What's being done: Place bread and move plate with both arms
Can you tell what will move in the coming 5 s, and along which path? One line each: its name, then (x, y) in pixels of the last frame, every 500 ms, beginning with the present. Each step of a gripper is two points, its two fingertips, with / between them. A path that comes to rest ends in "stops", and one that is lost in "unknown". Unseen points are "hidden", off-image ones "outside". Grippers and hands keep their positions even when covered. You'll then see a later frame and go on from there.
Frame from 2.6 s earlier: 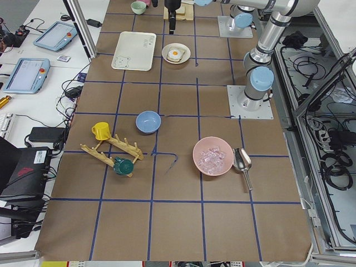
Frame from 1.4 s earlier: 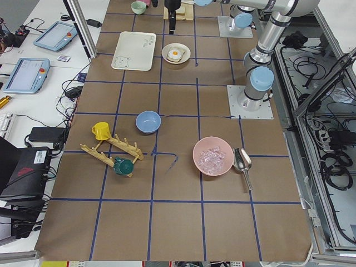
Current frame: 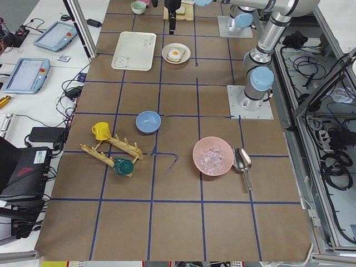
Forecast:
robot's right gripper: outside outside outside (168, 0)/outside (171, 8)/outside (172, 11)/(174, 4) (169, 13)/(172, 7) (169, 14)/(171, 9) (169, 14)/(171, 10) (172, 12)/(172, 12) (173, 8)/(174, 7)

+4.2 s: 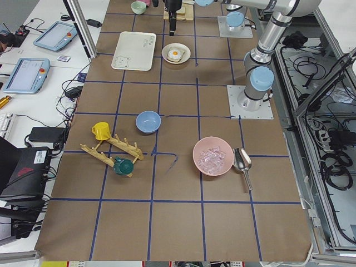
plain bread slice: (179, 9) (179, 8) (178, 7) (178, 9) (179, 23) (180, 36) (180, 47) (179, 50) stops
robot's left gripper: (172, 37)/(171, 25) (172, 37)/(171, 25) (172, 37)/(171, 25) (173, 37)/(172, 25) (173, 37)/(172, 26) (173, 37)/(172, 26) (173, 37)/(172, 26) (173, 37)/(172, 26) (173, 37)/(172, 26) (172, 40)/(171, 29) (174, 55)/(174, 44)
robot's right gripper: (170, 13)/(171, 12) (172, 11)/(173, 10) (173, 5)/(173, 4) (170, 2)/(170, 2) (173, 19)/(173, 18) (176, 35)/(177, 35) (174, 43)/(175, 42) (172, 46)/(173, 45) (164, 44)/(170, 40) (159, 27)/(165, 19) (163, 7)/outside

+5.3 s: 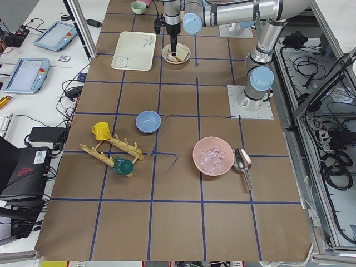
cream round plate: (176, 53) (176, 53) (176, 53) (176, 53) (176, 53) (174, 52) (171, 51) (167, 49) (158, 49) (146, 49) (135, 49)
robot's left gripper: (177, 62)/(177, 52) (171, 67)/(174, 57) (172, 70)/(174, 60) (173, 71)/(175, 63) (172, 70)/(174, 63) (171, 67)/(172, 65) (170, 62)/(170, 61) (166, 59)/(166, 58) (155, 54)/(155, 54) (143, 55)/(143, 55) (134, 57)/(134, 57)
robot's right gripper: (165, 1)/outside outside outside outside outside outside outside outside stops

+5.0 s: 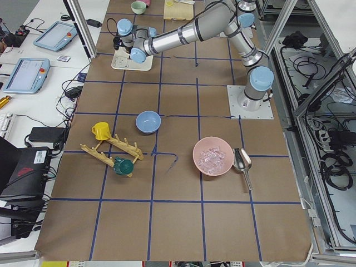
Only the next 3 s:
robot's left gripper: (134, 57)/(134, 57) (134, 59)/(134, 58) (133, 59)/(135, 49) (145, 45)/(147, 32) (167, 32)/(168, 19) (175, 32)/(176, 20) (169, 36)/(169, 25)

